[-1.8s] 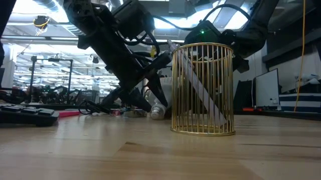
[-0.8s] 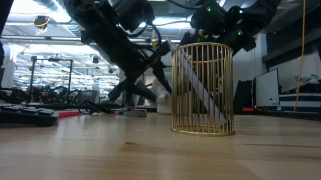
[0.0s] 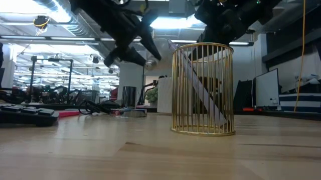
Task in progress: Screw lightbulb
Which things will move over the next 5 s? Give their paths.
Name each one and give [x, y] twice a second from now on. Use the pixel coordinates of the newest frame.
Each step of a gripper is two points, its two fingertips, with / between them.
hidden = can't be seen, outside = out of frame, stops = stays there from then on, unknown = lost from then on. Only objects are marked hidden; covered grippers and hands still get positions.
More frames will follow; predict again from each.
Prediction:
white light bulb: [160, 54] [132, 50] [114, 57] [110, 69] [119, 71] [142, 69] [151, 62] [160, 56] [162, 58] [160, 62] [174, 63]
chrome lamp base with socket: [128, 103] [128, 103] [128, 103] [128, 103] [128, 103] [148, 103] [150, 103] [151, 103] [152, 103] [153, 103] [168, 104]
bundled black power cord: [99, 107] [99, 107] [99, 107] [99, 107] [99, 107] [113, 107] [115, 108] [117, 108] [117, 108] [118, 108] [131, 109]
robot's left gripper: [152, 66]/[160, 59] [125, 56]/[133, 53] [107, 69]/[115, 65] [106, 81]/[115, 78] [117, 84]/[126, 81] [136, 82]/[144, 79] [154, 69]/[160, 65] [159, 66]/[165, 63] [160, 72]/[165, 69] [157, 76]/[160, 73] [171, 81]/[175, 78]
robot's right gripper: [188, 54]/[188, 54] [194, 58]/[194, 58] [181, 40]/[181, 40] [180, 42]/[180, 42] [180, 42]/[180, 42] [181, 45]/[181, 45] [181, 45]/[181, 45] [181, 45]/[181, 45] [183, 49]/[183, 49] [182, 47]/[182, 47] [181, 45]/[181, 45]

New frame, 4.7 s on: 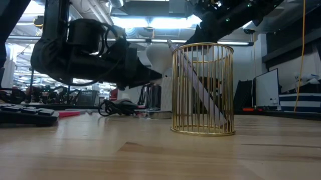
white light bulb: [159, 63] [180, 63] [181, 63] [178, 63] [174, 62] stops
chrome lamp base with socket: [153, 103] [174, 104] [178, 104] stops
bundled black power cord: [118, 108] [137, 109] [140, 109] [141, 109] [143, 109] stops
robot's left gripper: [158, 80]/[161, 77] [181, 82]/[185, 78] [179, 83]/[183, 80] [179, 83]/[182, 80] [179, 83]/[183, 81] [178, 84]/[182, 82] [178, 84]/[182, 82] [178, 80]/[182, 78] [178, 81]/[182, 79] [178, 83]/[185, 81] [174, 77]/[180, 74]
robot's right gripper: [181, 45]/[181, 45] [181, 45]/[181, 45] [186, 37]/[186, 37] [178, 40]/[178, 40] [171, 46]/[171, 46] [173, 49]/[173, 49] stops

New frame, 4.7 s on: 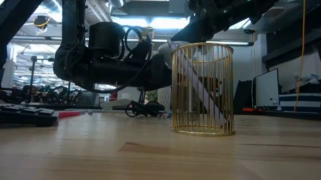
robot's left gripper: [178, 82]/[185, 79] [169, 75]/[174, 70] [169, 62]/[173, 55] [169, 54]/[172, 49] [169, 44]/[171, 40] [170, 45]/[171, 42] [167, 48]/[169, 46] [166, 49]/[169, 48] [163, 53]/[165, 52] [159, 50]/[162, 49] [164, 44]/[166, 42]

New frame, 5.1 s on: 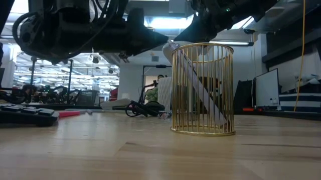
robot's left gripper: [165, 41]/[168, 40] [171, 36]/[173, 34] [171, 44]/[174, 42] [166, 49]/[169, 48] [157, 50]/[161, 49] [170, 33]/[172, 31] [175, 43]/[178, 41] [159, 52]/[163, 51] [164, 31]/[167, 29] [179, 37]/[180, 34] [173, 45]/[176, 42]

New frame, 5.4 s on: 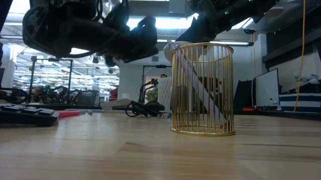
robot's left gripper: [155, 53]/[159, 51] [167, 35]/[170, 32] [183, 41]/[186, 38] [168, 48]/[172, 46] [162, 44]/[167, 42] [183, 32]/[186, 28] [176, 40]/[180, 37] [166, 44]/[170, 41] [176, 35]/[179, 32] [178, 44]/[179, 44] [167, 49]/[167, 49]
robot's right gripper: [178, 50]/[178, 50] [178, 50]/[178, 50] [178, 50]/[178, 50] [178, 50]/[178, 50] [178, 49]/[178, 49] [178, 50]/[178, 50] [177, 49]/[177, 49] [173, 44]/[173, 44] [173, 45]/[173, 45] [173, 45]/[173, 45] [175, 48]/[175, 48]

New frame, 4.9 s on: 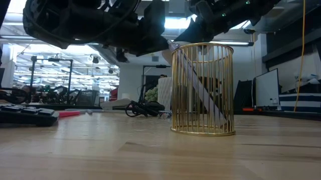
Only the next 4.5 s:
robot's left gripper: [170, 47]/[170, 47] [158, 51]/[158, 51] [168, 28]/[168, 28] [181, 37]/[181, 37] [171, 45]/[171, 44] [156, 49]/[157, 49] [166, 29]/[166, 29] [174, 46]/[174, 46] [153, 53]/[153, 53] [153, 42]/[153, 42]

